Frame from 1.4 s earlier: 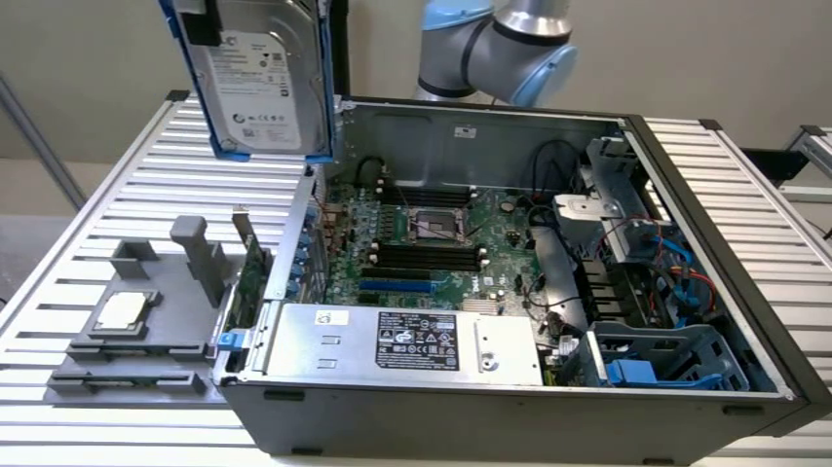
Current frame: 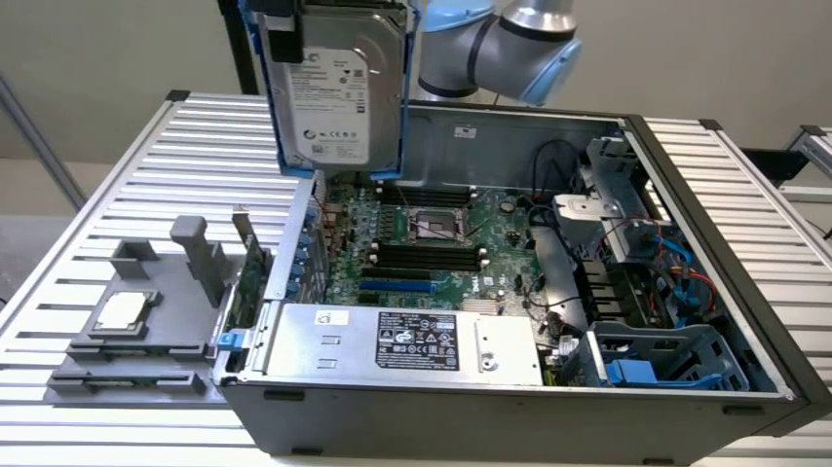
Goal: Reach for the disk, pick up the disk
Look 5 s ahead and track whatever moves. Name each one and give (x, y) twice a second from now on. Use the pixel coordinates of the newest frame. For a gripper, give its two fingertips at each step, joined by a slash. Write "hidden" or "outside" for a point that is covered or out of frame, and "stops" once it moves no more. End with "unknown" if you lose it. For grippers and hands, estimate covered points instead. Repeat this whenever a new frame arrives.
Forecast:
hard disk in blue caddy: (339, 90) (368, 94) (396, 99) (425, 104) (455, 109) (487, 114) (520, 120) (555, 126) (586, 132) (616, 142) (643, 153)
gripper: (295, 41)/(290, 57) (324, 45)/(322, 62) (354, 50)/(353, 66) (385, 55)/(386, 72) (417, 60)/(418, 77) (448, 65)/(452, 83) (481, 71)/(486, 89) (514, 76)/(521, 96) (547, 83)/(555, 102) (578, 91)/(588, 111) (606, 100)/(618, 122)

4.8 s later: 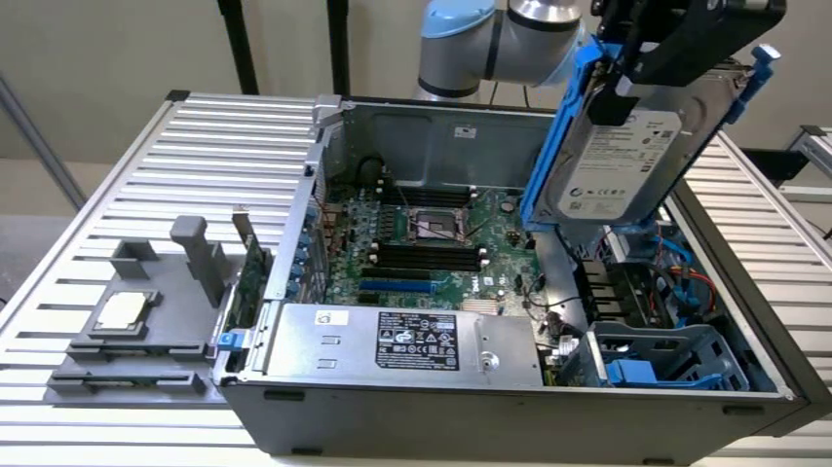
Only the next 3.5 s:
hard disk in blue caddy: (633, 148) (659, 160) (685, 172) (711, 185) (732, 197) (749, 208) (766, 220) (783, 232)
gripper: (595, 96)/(606, 117) (623, 106)/(636, 128) (651, 117)/(665, 140) (679, 129)/(696, 154) (706, 143)/(725, 169) (731, 158)/(752, 187) (748, 170)/(770, 200) (757, 176)/(781, 207)

